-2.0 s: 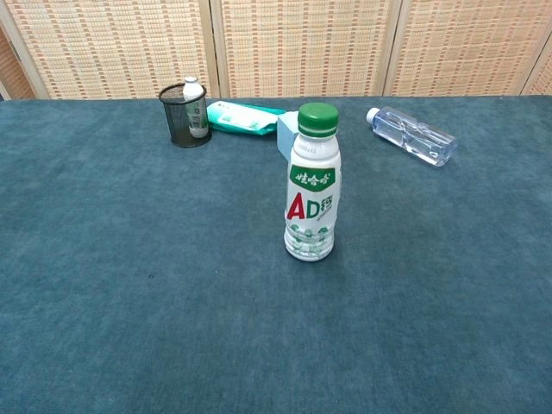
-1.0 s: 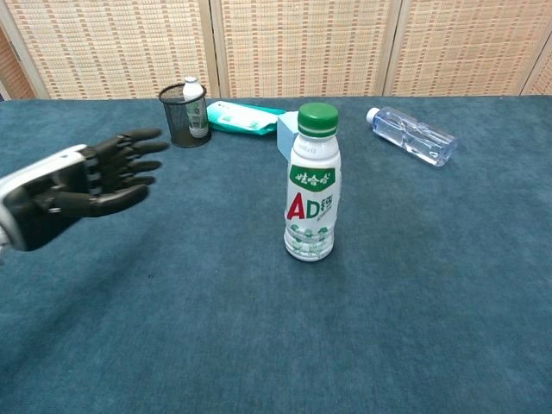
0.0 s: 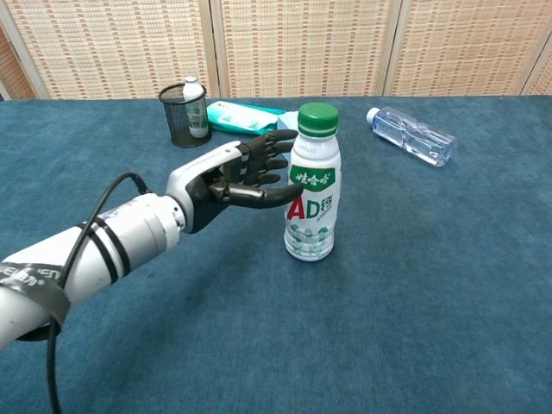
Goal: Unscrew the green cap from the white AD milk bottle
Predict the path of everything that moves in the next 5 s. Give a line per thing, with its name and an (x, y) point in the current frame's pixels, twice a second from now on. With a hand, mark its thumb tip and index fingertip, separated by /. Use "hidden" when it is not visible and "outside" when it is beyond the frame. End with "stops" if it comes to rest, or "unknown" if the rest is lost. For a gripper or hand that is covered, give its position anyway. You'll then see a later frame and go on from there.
white AD milk bottle: (312, 192) (312, 192) (318, 194) (311, 195) (303, 201) (307, 209) (309, 211) (312, 213) (317, 217) (326, 226) (325, 228)
green bottle cap: (317, 118) (317, 118) (329, 120) (316, 119) (308, 122) (317, 132) (323, 132) (328, 134) (334, 139) (346, 146) (344, 147)
left robot hand: (303, 188)/(299, 134) (329, 195)/(324, 142) (348, 200)/(337, 153) (337, 195)/(339, 172) (329, 200)/(333, 180) (333, 209)/(334, 192) (335, 210)/(336, 195) (338, 212)/(340, 198) (344, 219)/(346, 205) (353, 229)/(356, 215) (352, 231)/(357, 217)
right robot hand: outside outside outside outside (534, 141)/(468, 76) (455, 153)/(394, 106) (411, 162)/(354, 122) (392, 169)/(340, 125) (383, 165)/(331, 126) (382, 153)/(318, 119) (411, 150)/(342, 121)

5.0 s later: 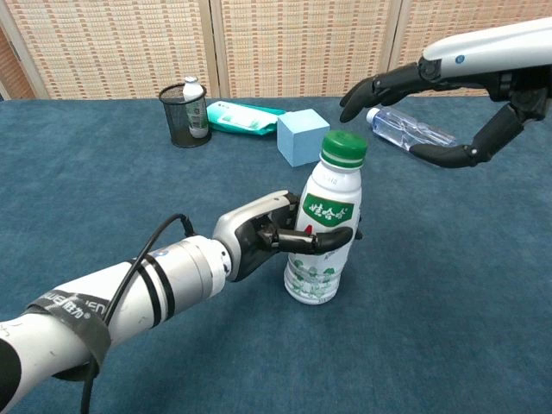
white AD milk bottle: (325, 228) (329, 229) (329, 230) (333, 230) (329, 229) (331, 231) (331, 231) (333, 233) (336, 238) (339, 242) (339, 242)
green bottle cap: (344, 147) (351, 149) (353, 151) (361, 150) (353, 148) (356, 149) (357, 149) (358, 150) (363, 152) (368, 155) (379, 172)
left robot hand: (352, 231)/(357, 217) (355, 234)/(361, 220) (356, 237)/(361, 223) (358, 239)/(363, 227) (354, 241)/(361, 229) (356, 244)/(362, 232) (356, 245)/(362, 233) (358, 246)/(364, 235) (362, 252)/(368, 240) (366, 256)/(373, 245) (366, 256)/(373, 245)
right robot hand: (411, 150)/(342, 121) (416, 160)/(348, 134) (411, 166)/(347, 136) (402, 182)/(329, 152) (416, 143)/(345, 104) (420, 165)/(354, 131) (410, 165)/(344, 134) (403, 162)/(339, 136) (400, 165)/(336, 143) (399, 169)/(336, 151) (401, 173)/(342, 156)

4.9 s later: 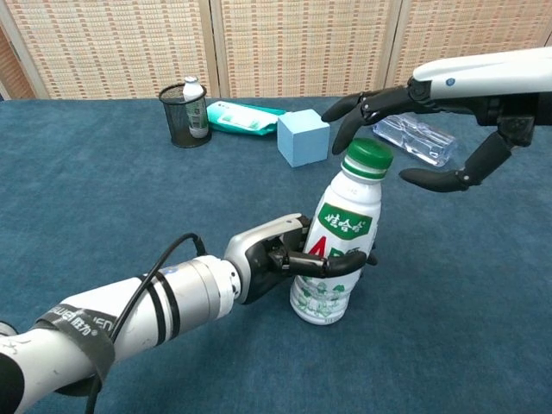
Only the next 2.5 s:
white AD milk bottle: (340, 242) (336, 239) (314, 224) (272, 192) (238, 220) (226, 242)
green bottle cap: (369, 154) (419, 242) (430, 263) stops
left robot hand: (367, 256)/(373, 245) (363, 256)/(371, 246) (341, 241)/(349, 229) (294, 217)/(299, 201) (231, 247)/(255, 199) (209, 268)/(248, 197)
right robot hand: (399, 174)/(335, 154) (409, 167)/(373, 164) (440, 134)/(379, 72) (511, 134)/(438, 57) (540, 141)/(463, 65) (548, 144)/(468, 68)

